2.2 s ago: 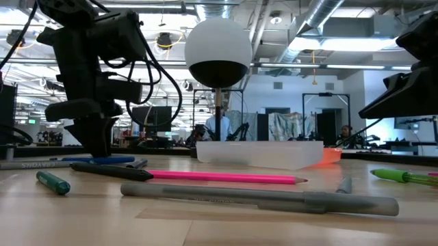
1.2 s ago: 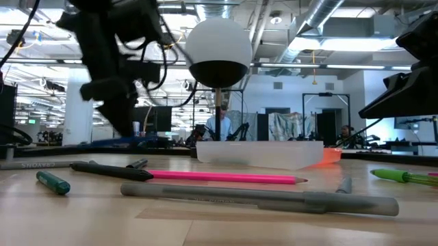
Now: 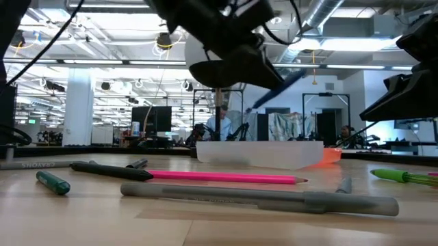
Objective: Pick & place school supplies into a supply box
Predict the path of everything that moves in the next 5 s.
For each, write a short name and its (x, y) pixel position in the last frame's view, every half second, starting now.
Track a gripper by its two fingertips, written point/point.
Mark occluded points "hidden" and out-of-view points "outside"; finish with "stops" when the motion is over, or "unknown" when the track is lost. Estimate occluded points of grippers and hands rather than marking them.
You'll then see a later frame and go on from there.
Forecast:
pink pen: (434, 174) (434, 174) (434, 174) (434, 174) (434, 174) hidden hidden hidden (434, 148) (430, 154) (403, 149)
robot's left gripper: (283, 86)/(283, 89) (278, 125)/(278, 129) (272, 124)/(271, 130) (206, 101)/(201, 103) (162, 109)/(156, 114) (139, 140)/(135, 147) (140, 133)/(135, 142) (140, 133)/(136, 141) (140, 133)/(136, 141) (140, 133)/(136, 141) (165, 112)/(160, 117)
robot's right gripper: (367, 119)/(361, 118) (368, 120)/(362, 119) (369, 121)/(363, 120) (416, 120)/(401, 122) outside outside outside outside outside outside (409, 151)/(400, 147)

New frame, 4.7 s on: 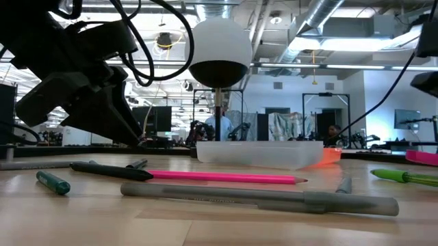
pink pen: (427, 159) (387, 142) (294, 104) (286, 125) (278, 146) (271, 163) stops
dark gray pen: (137, 165) (137, 165) (137, 165) (137, 165) (137, 165) (137, 165) (137, 165) (138, 165) (142, 165) (161, 160) (190, 134)
robot's left gripper: (140, 133)/(136, 141) (186, 86)/(182, 88) (232, 54)/(236, 56) (230, 71)/(235, 73) (230, 109)/(236, 113) (228, 93)/(232, 101) (174, 125)/(168, 134) (138, 154)/(123, 166) (155, 161)/(140, 168) (153, 166)/(145, 169) (146, 168)/(145, 168)
robot's right gripper: outside (364, 134)/(360, 131) (277, 97)/(277, 94) (241, 89)/(242, 87) (241, 89)/(242, 88) (268, 106)/(268, 104) (298, 85)/(295, 82) (370, 74)/(366, 72) (386, 88)/(382, 85) (387, 92)/(383, 89) (387, 92)/(382, 89)

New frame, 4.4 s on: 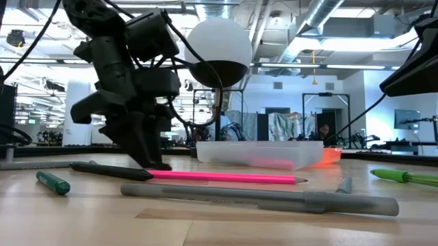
dark gray pen: (155, 165) (184, 139) (214, 113) (243, 87) (241, 116) (240, 139) hidden hidden hidden hidden hidden
robot's left gripper: (156, 165)/(146, 169) (145, 169)/(143, 169) (180, 137)/(179, 138) (235, 91)/(234, 92) (240, 115)/(240, 116) (239, 121)/(238, 125) (219, 108)/(215, 112) (164, 88)/(159, 94) (147, 70)/(146, 77) stops
robot's right gripper: (387, 92)/(383, 89) (387, 92)/(383, 89) (387, 98)/(382, 95) (386, 98)/(382, 95) (383, 99)/(379, 96) (382, 100)/(378, 96) (387, 122)/(384, 120) (395, 143)/(392, 143) (400, 148)/(400, 151) (403, 174)/(403, 175) (409, 158)/(407, 158)

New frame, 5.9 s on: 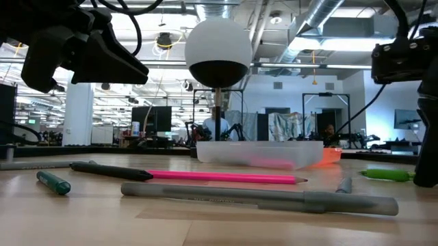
lime green pen: (407, 177) (410, 177) (413, 178) (417, 179) (373, 137) (313, 122) (264, 118) (255, 140) (249, 156) (247, 159) (245, 160)
robot's left gripper: (147, 72)/(146, 79) (147, 73)/(146, 80) (147, 74)/(145, 81) (147, 74)/(145, 81) (146, 76)/(144, 83) (146, 76)/(144, 83) (145, 78)/(142, 86) (145, 79)/(142, 87) (140, 90)/(135, 97) (122, 118)/(112, 124) (119, 147)/(104, 149)
robot's right gripper: (428, 189)/(426, 183) outside outside outside (385, 143)/(383, 142) (268, 108)/(269, 108) (260, 120)/(261, 120) (253, 118)/(256, 117) (276, 89)/(277, 86) (348, 57)/(347, 55) (377, 58)/(372, 57)

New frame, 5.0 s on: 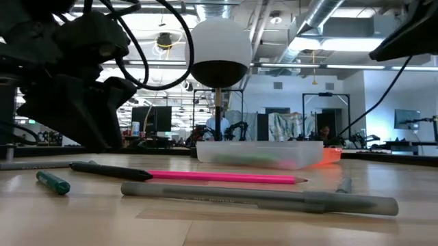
black pen: (112, 171) (112, 171) (111, 171) (108, 170) (111, 162) (156, 119) (241, 94) (246, 126) (245, 136) hidden hidden
robot's left gripper: (119, 147)/(104, 149) (119, 151)/(102, 154) (116, 177)/(98, 183) (93, 189)/(90, 189) (96, 173)/(93, 173) (175, 111)/(173, 112) (245, 87)/(244, 88) (250, 118)/(249, 119) (249, 139)/(248, 140) (251, 134)/(249, 138) (251, 114)/(248, 123)
robot's right gripper: (377, 58)/(372, 57) (388, 63)/(382, 61) (389, 61)/(382, 60) (388, 61)/(381, 60) (388, 66)/(382, 65) (386, 88)/(380, 85) (387, 87)/(381, 85) (387, 88)/(381, 85) (386, 88)/(380, 85) stops

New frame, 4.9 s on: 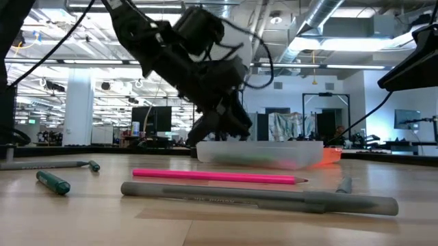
gray crayon: (345, 186) (345, 186) (345, 186) (345, 186) (345, 186) (352, 185) (360, 185) (380, 183) (408, 177) (343, 148) (278, 120)
robot's left gripper: (251, 124)/(248, 133) (198, 96)/(194, 103) (120, 88)/(111, 92) (103, 62)/(95, 68) (106, 66)/(99, 72) stops
robot's right gripper: (385, 88)/(379, 85) (372, 92)/(368, 90) (375, 93)/(359, 92) (369, 61)/(343, 67) (348, 137)/(322, 134) (352, 195)/(327, 189) (356, 211)/(354, 210) (407, 194)/(406, 194) (433, 189)/(433, 189) (372, 145)/(372, 145) (277, 119)/(277, 119)

